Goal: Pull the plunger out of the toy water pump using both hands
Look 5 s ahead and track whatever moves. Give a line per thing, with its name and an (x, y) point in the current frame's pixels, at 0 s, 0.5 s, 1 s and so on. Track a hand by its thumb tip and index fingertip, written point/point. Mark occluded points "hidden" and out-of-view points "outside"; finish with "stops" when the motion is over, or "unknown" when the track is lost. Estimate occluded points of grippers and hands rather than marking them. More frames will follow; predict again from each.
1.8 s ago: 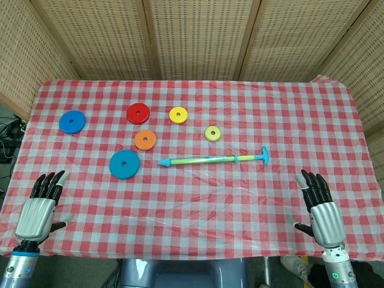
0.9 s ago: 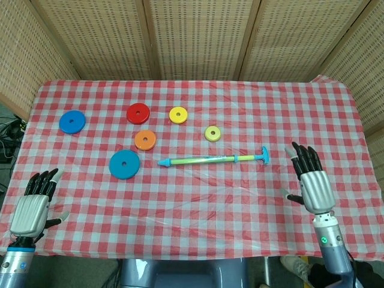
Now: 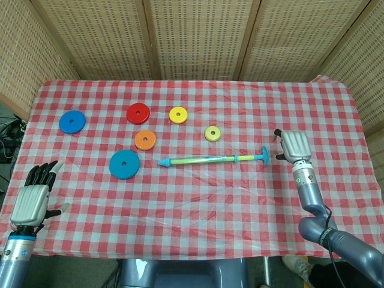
blue and yellow toy water pump: (214, 159) (214, 159) (214, 159) (214, 159) (212, 159) (209, 156) (205, 152) (203, 150) (205, 150) (206, 153) (204, 153)
left robot hand: (68, 204)/(62, 161) (73, 201)/(68, 158) (75, 199)/(71, 156) (76, 197)/(72, 154) (78, 195)/(74, 151) (84, 188)/(82, 146) (105, 173)/(105, 139) (130, 160)/(131, 135) (144, 158)/(147, 135) (151, 158)/(155, 139) (154, 160)/(158, 142)
right robot hand: (274, 152)/(274, 141) (268, 159)/(267, 147) (264, 161)/(263, 150) (261, 162)/(260, 152) (259, 162)/(259, 153) (258, 159)/(258, 151) (255, 157)/(255, 149) (254, 158)/(255, 150) (255, 159)/(257, 151) stops

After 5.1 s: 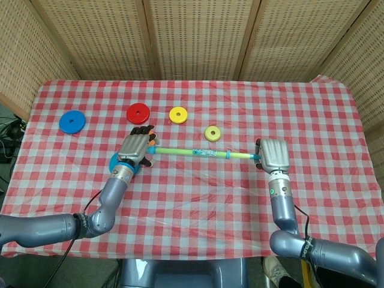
blue and yellow toy water pump: (204, 153) (203, 155) (204, 154) (205, 155) (205, 155) (206, 156) (206, 156) (202, 155) (199, 155) (203, 156) (207, 161)
left robot hand: (154, 160)/(158, 143) (158, 160)/(161, 147) (157, 158)/(158, 147) (154, 158)/(157, 148) (156, 158)/(159, 148) (157, 158)/(160, 148) (150, 159)/(152, 149) (136, 160)/(138, 150) (122, 163)/(123, 153) (112, 165)/(114, 155) (112, 165)/(114, 147)
right robot hand: (255, 161)/(257, 153) (255, 161)/(256, 154) (256, 162)/(257, 154) (257, 163)/(258, 155) (257, 163)/(258, 155) (259, 163)/(260, 156) (264, 163)/(265, 156) (271, 161)/(273, 153) (279, 159)/(281, 150) (286, 157)/(288, 149) (290, 162)/(293, 145)

